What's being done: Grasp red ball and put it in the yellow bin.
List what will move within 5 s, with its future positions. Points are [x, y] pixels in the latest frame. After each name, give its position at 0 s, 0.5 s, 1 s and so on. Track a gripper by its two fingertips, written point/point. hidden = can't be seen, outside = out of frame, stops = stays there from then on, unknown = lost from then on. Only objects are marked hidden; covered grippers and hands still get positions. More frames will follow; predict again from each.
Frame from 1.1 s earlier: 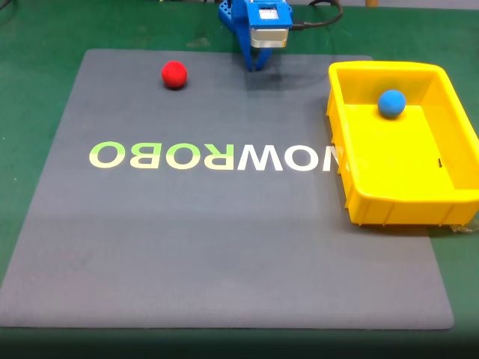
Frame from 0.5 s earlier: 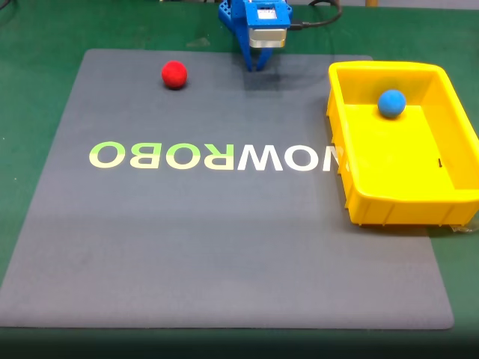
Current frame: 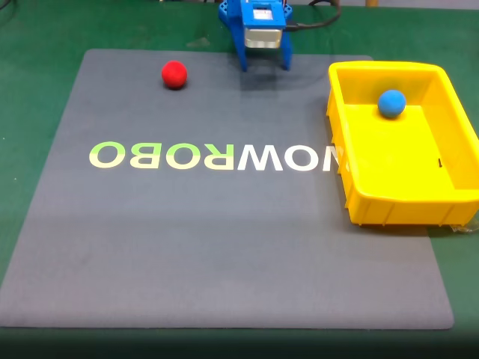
red ball: [174, 74] [174, 74] [174, 74] [174, 74] [174, 74] [174, 74] [172, 73] [167, 71] [163, 69] [231, 39] [305, 70]
blue gripper: [245, 71]/[287, 70] [233, 50]/[283, 51] [205, 41]/[255, 48] [171, 48]/[220, 63] [155, 60]/[203, 77] [153, 71]/[201, 87] [153, 74]/[195, 89] [153, 75]/[185, 88] [153, 76]/[174, 86] [215, 49]/[247, 53] [296, 63]/[332, 59]

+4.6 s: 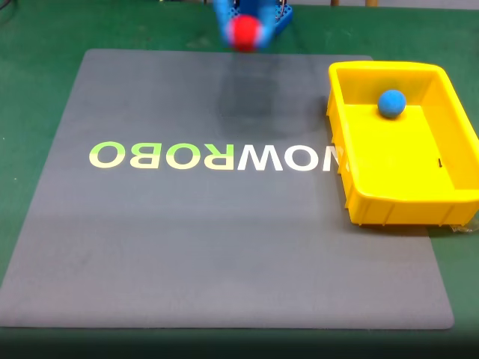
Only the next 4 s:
red ball: [245, 33] [320, 79] [394, 125] [410, 138] [410, 143] [410, 148] stops
blue gripper: [228, 43]/[261, 46] [313, 68]/[350, 62] [399, 92]/[439, 78] [373, 79]/[403, 68] [318, 58]/[336, 52] [263, 37]/[269, 35] [252, 70]/[260, 70] stops

